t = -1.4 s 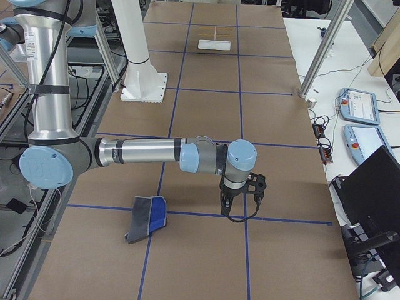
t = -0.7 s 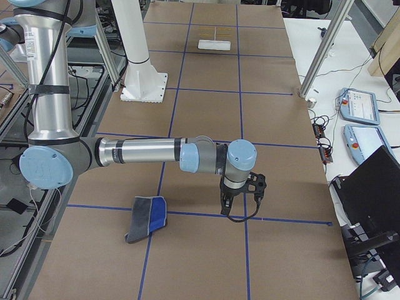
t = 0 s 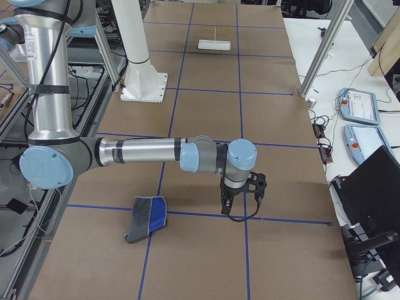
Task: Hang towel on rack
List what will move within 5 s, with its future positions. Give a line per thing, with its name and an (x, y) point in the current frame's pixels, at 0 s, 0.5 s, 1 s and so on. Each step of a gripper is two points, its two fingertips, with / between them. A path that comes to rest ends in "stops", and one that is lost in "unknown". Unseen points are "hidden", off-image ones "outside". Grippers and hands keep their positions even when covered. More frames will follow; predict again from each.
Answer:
robot's right gripper: (228, 188)/(225, 210) (231, 185)/(228, 206) (237, 178)/(236, 200) (236, 178)/(236, 199) (237, 177)/(235, 198) (233, 185)/(233, 206) (206, 195)/(207, 216) (177, 201)/(176, 222) (158, 210)/(157, 231) (150, 220)/(150, 241) (147, 222)/(148, 243)

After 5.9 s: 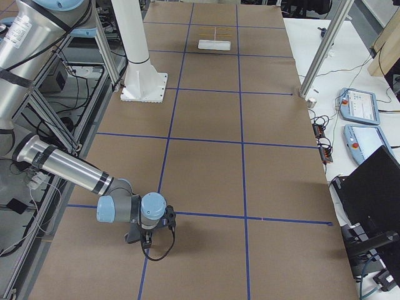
grey and blue towel: (147, 217) (150, 214) (153, 211) (156, 208) (180, 187) (205, 165) (230, 144) (233, 120) (231, 101) (231, 86) (233, 74)
robot's left gripper: outside outside outside outside outside outside outside/(247, 2) (247, 11)/(253, 13) (246, 27)/(253, 29) (240, 41)/(249, 43) (238, 48)/(248, 50)
robot's right gripper: (142, 222)/(144, 242) (139, 225)/(141, 241) (139, 233)/(139, 234) (146, 221)/(146, 222) (165, 204)/(165, 205) (195, 176)/(196, 177) (219, 139)/(220, 139) (222, 104)/(222, 104) (220, 88)/(220, 88) (220, 78)/(220, 78) (220, 64)/(221, 65)

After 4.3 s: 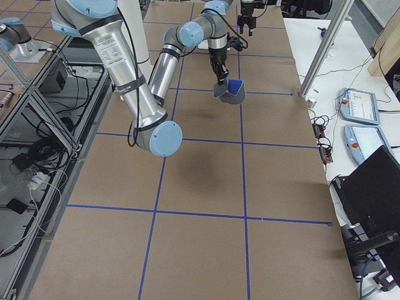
grey and blue towel: (231, 92) (232, 80) (233, 68) (232, 61) (229, 60) (226, 58) (223, 56) (223, 56) (223, 56) (228, 66) (232, 76)
robot's left gripper: (242, 36)/(250, 38) (239, 45)/(248, 47) (237, 51)/(248, 53) (235, 56)/(246, 58) (235, 56)/(246, 57) (235, 55)/(247, 57) (237, 59)/(249, 61) (236, 61)/(246, 63) (237, 63)/(244, 64) (240, 64)/(240, 64) (241, 63)/(241, 63)
robot's right gripper: (220, 85)/(220, 86) (219, 70)/(219, 71) (221, 61)/(222, 61) (219, 58)/(220, 58) (217, 59)/(217, 59) (215, 58)/(215, 58) (212, 56)/(212, 56) stops

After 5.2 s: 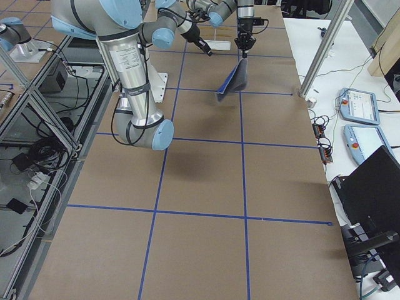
grey and blue towel: (234, 80) (238, 65) (239, 50) (232, 37) (227, 30) (223, 31) (219, 31) (217, 31) (217, 30) (216, 31) (216, 36)
robot's left gripper: (244, 61)/(244, 61) (252, 47)/(252, 47) (249, 27)/(249, 27) (240, 16)/(240, 16) (232, 12)/(232, 12) (229, 11)/(229, 11) (221, 10)/(221, 10) (217, 8)/(217, 8) (217, 10)/(217, 10) stops
robot's right gripper: (207, 52)/(211, 55) (203, 54)/(212, 61) (214, 70)/(223, 79) (222, 103)/(230, 114) (227, 133)/(233, 149) (222, 144)/(227, 161) stops

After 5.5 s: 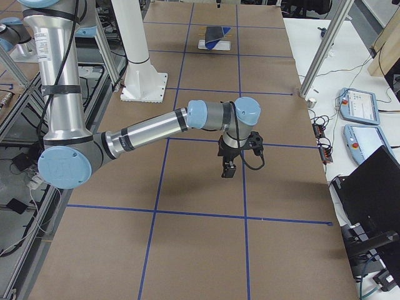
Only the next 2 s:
robot's left gripper: (221, 5)/(220, 10) outside/(224, 5) outside/(229, 1) stops
robot's right gripper: (220, 156)/(224, 175) (222, 180)/(224, 201) (217, 201)/(218, 224) (219, 195)/(219, 217) (219, 193)/(218, 215)

